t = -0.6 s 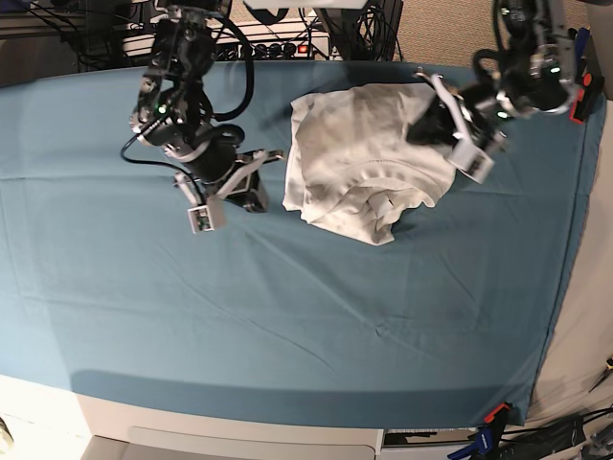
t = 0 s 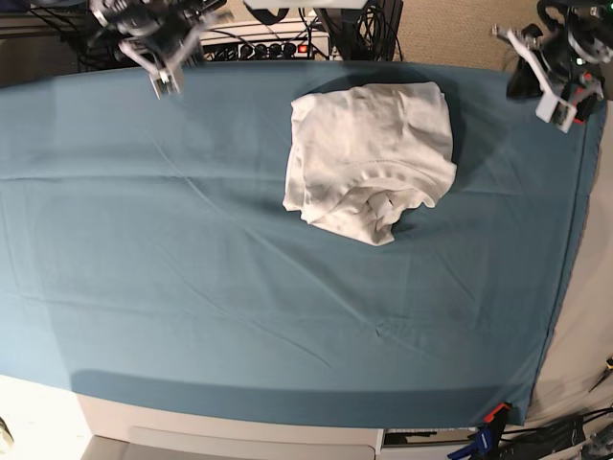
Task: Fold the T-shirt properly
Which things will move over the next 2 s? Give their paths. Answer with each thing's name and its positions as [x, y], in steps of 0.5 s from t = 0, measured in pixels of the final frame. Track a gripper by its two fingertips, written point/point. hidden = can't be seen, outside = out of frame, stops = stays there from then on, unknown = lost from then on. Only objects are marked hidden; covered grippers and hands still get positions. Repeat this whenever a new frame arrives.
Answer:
robot's left gripper: [512, 99]/[512, 98] outside [496, 3]/[496, 3] [431, 9]/[430, 9] [392, 15]/[391, 15]
robot's right gripper: [201, 50]/[200, 50] outside outside [193, 4]/[192, 4] [219, 2]/[219, 2]

